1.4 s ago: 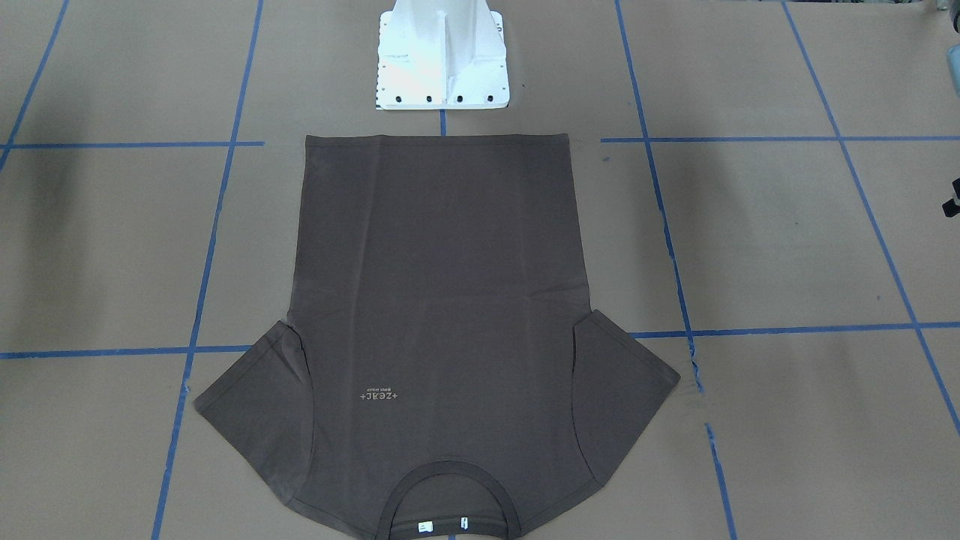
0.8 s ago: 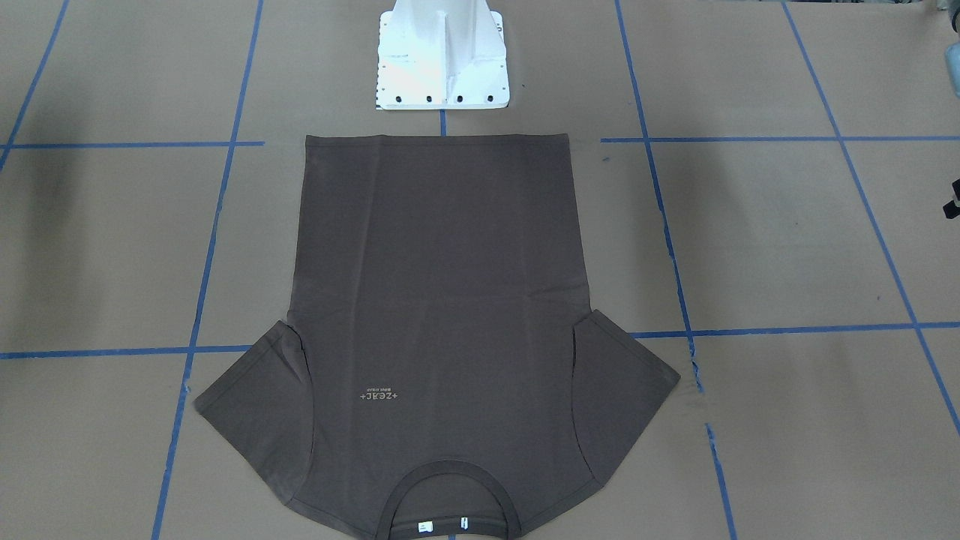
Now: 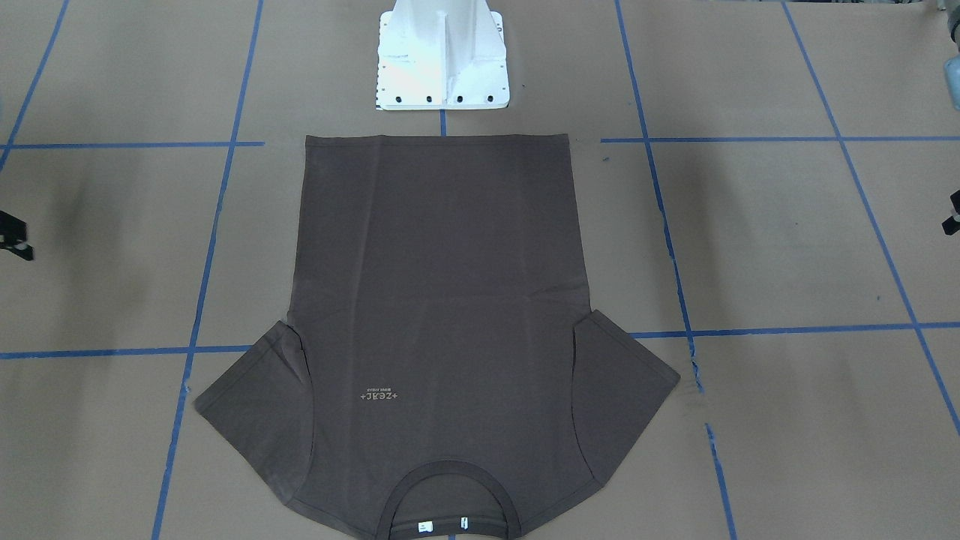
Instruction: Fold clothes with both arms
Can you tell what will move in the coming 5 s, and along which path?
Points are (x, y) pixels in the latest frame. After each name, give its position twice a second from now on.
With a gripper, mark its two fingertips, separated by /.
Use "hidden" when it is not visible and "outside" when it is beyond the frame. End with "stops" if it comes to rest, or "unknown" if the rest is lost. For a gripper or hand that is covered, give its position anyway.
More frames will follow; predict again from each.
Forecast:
robot's left gripper: outside/(947, 231) outside/(946, 236) outside/(945, 236) outside/(944, 236) outside/(944, 237) outside/(944, 237) outside/(944, 237) outside/(917, 246) (832, 321)/(782, 314) (733, 353)/(685, 361) (693, 373)/(647, 381)
robot's right gripper: (25, 256)/outside (178, 336)/(118, 349) (217, 397)/(164, 396) (217, 408)/(175, 405) (213, 408)/(190, 406) (222, 406)/(221, 406) (331, 396)/(330, 395) (383, 395)/(358, 392) (381, 368)/(326, 366) (347, 355)/(292, 352) (336, 358)/(282, 355)

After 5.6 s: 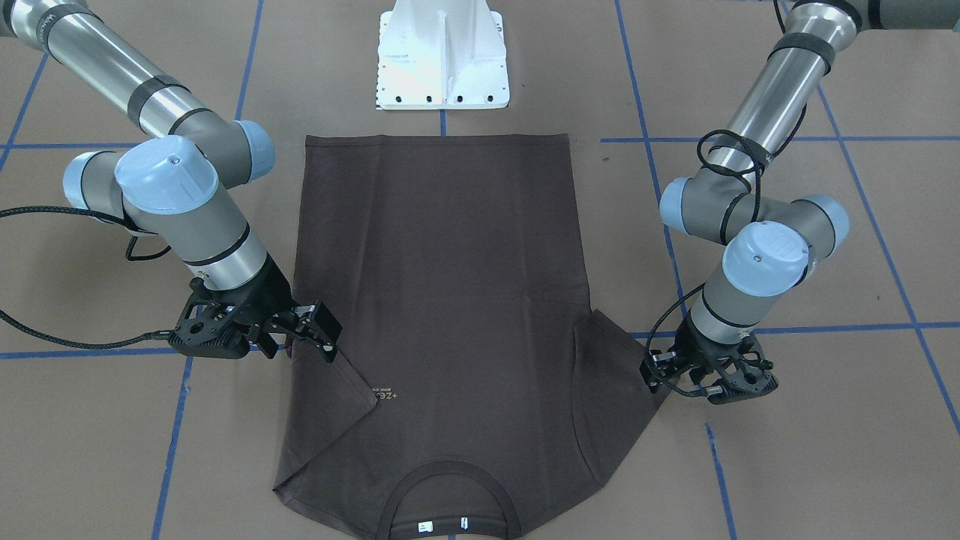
robot's left gripper: (692, 381)/(651, 388) (685, 381)/(655, 386) (658, 385)/(657, 386) (604, 394)/(603, 394) (568, 396)/(567, 396) (545, 383)/(529, 384) (555, 359)/(503, 359) (579, 316)/(528, 314) (590, 309)/(542, 305) stops
robot's right gripper: (332, 359)/(278, 356) (333, 358)/(279, 355) (332, 357)/(278, 354) (331, 357)/(277, 353) (328, 356)/(275, 352) (329, 355)/(276, 351) (335, 347)/(282, 343) (340, 260)/(294, 256) (370, 170)/(330, 162) (352, 166)/(317, 155) (330, 159)/(302, 148)

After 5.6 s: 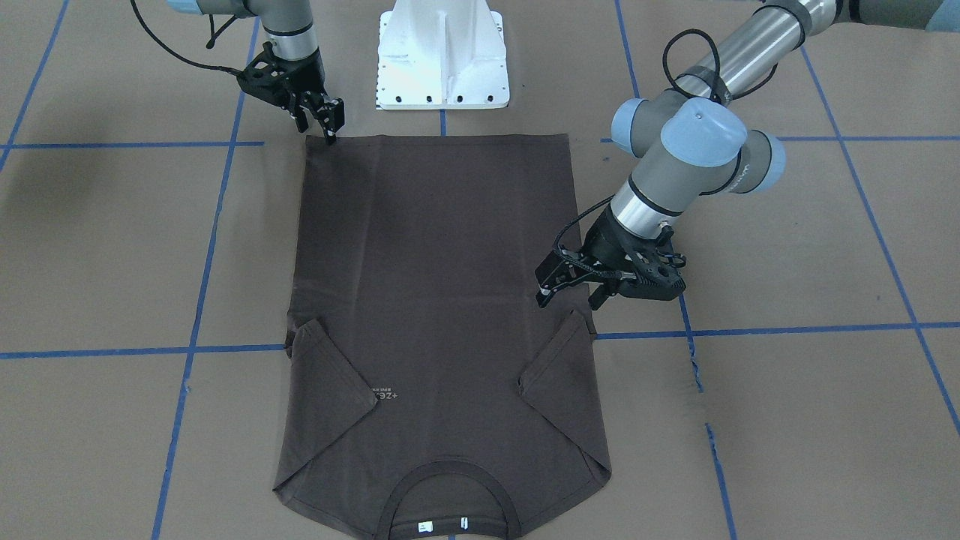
robot's left gripper: (589, 308)/(541, 304) (590, 308)/(541, 304) (584, 301)/(536, 297) (574, 235)/(532, 231) (578, 168)/(541, 168) (576, 142)/(541, 150) (575, 143)/(544, 150) (564, 143)/(548, 147) (553, 139)/(551, 139) (562, 141)/(550, 144) (566, 138)/(553, 142)
robot's right gripper: (332, 145)/(305, 133) (322, 146)/(304, 138) (308, 143)/(307, 143) (318, 135)/(317, 134) (322, 131)/(321, 131) stops

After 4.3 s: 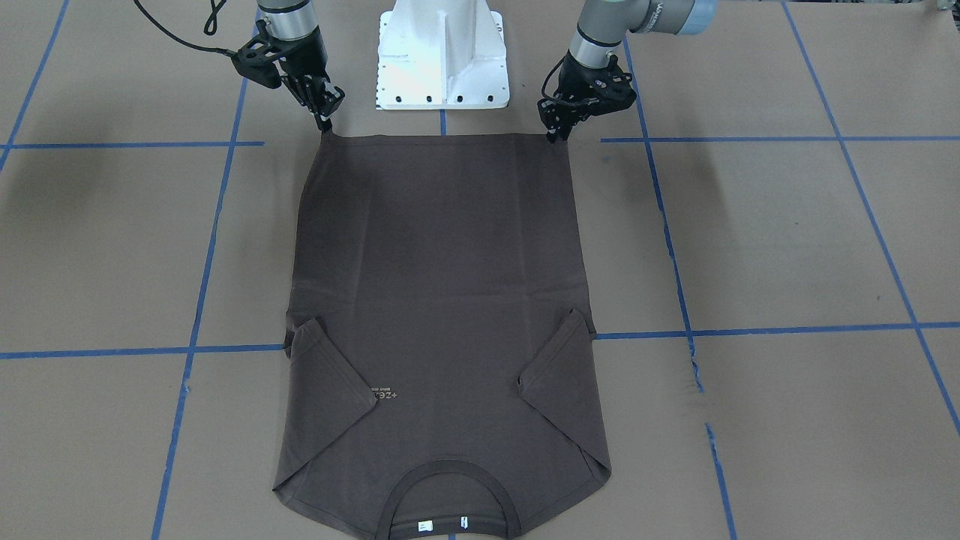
dark brown T-shirt: (441, 343) (441, 343) (441, 343) (441, 343) (441, 343) (441, 340) (442, 325) (443, 307) (444, 331) (446, 350) (447, 362)
robot's left gripper: (558, 141)/(553, 143) (564, 140)/(551, 144) (568, 137)/(554, 141) (569, 137)/(554, 141) (562, 139)/(560, 140) (554, 129)/(554, 129) (544, 98)/(543, 98) (543, 80)/(543, 80) (549, 146)/(549, 146) (581, 245)/(581, 245) (602, 332)/(602, 332)
robot's right gripper: (327, 132)/(326, 132) (326, 132)/(326, 132) (326, 133)/(325, 132) (325, 133)/(324, 133) (324, 133)/(323, 133) (324, 133)/(323, 133) (311, 120)/(311, 120) (308, 94)/(308, 94) (307, 155)/(306, 155) (277, 264)/(277, 264) (267, 361)/(266, 361)

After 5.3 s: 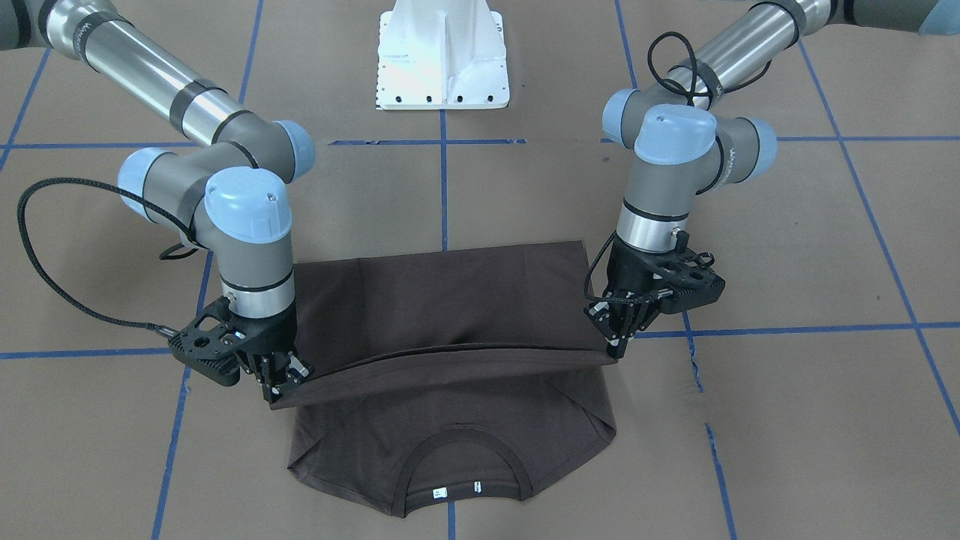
dark brown T-shirt: (447, 369) (448, 371) (448, 374) (448, 375) (447, 376) (447, 376) (447, 376) (447, 376) (447, 376) (447, 376) (420, 316)
robot's left gripper: (614, 354)/(613, 354) (627, 373)/(626, 373) (623, 378)/(622, 378) (629, 391)/(609, 398) (623, 392)/(604, 398) (623, 391)/(604, 397) (621, 390)/(603, 396) (622, 390)/(603, 396) (622, 389)/(603, 395) (623, 389)/(604, 395) (616, 384)/(598, 389)
robot's right gripper: (274, 396)/(273, 396) (270, 426)/(269, 426) (274, 433)/(273, 432) (292, 433)/(279, 426) (302, 356)/(274, 345) (317, 303)/(289, 290) (309, 294)/(282, 281) (305, 287)/(289, 279) (306, 285)/(291, 278) (300, 281)/(300, 281) (301, 223)/(301, 222)

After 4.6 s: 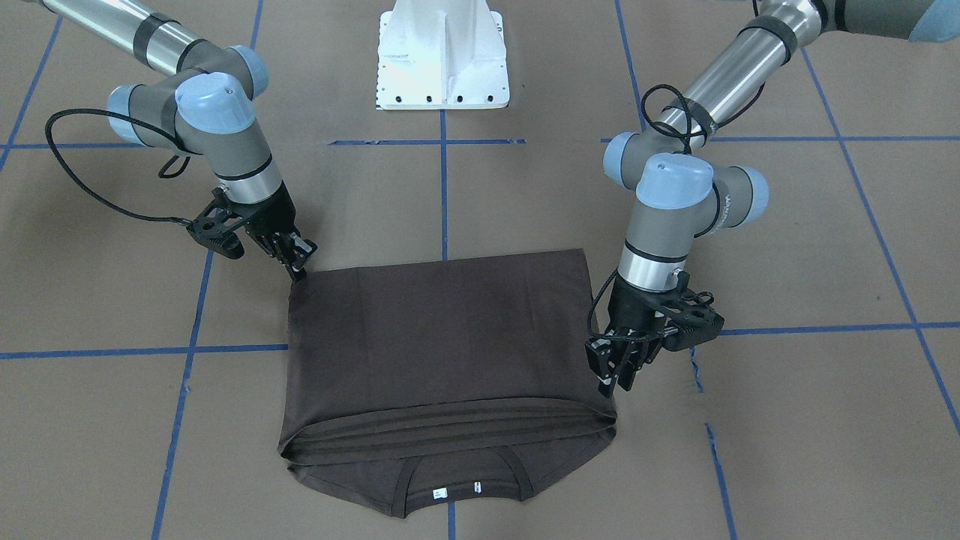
dark brown T-shirt: (447, 376) (415, 304) (384, 235) (383, 231) (383, 227) (382, 224) (382, 224) (384, 224) (407, 242) (428, 261) (443, 285)
robot's left gripper: (623, 389)/(604, 395) (614, 382)/(595, 387) (573, 339)/(554, 342) (551, 264)/(525, 263) (564, 211)/(525, 219) (560, 210)/(528, 219) (557, 215)/(533, 222) (539, 215)/(535, 217) (552, 230)/(550, 230) (578, 333)/(576, 334) (571, 429)/(565, 431)
robot's right gripper: (300, 279)/(300, 279) (308, 201)/(307, 200) (330, 84)/(329, 84) (337, 80)/(318, 75) (315, 136)/(280, 124) (314, 170)/(278, 158) (316, 170)/(280, 159) (316, 170)/(280, 158) (316, 170)/(280, 159) (326, 167)/(290, 157) (346, 167)/(309, 158)

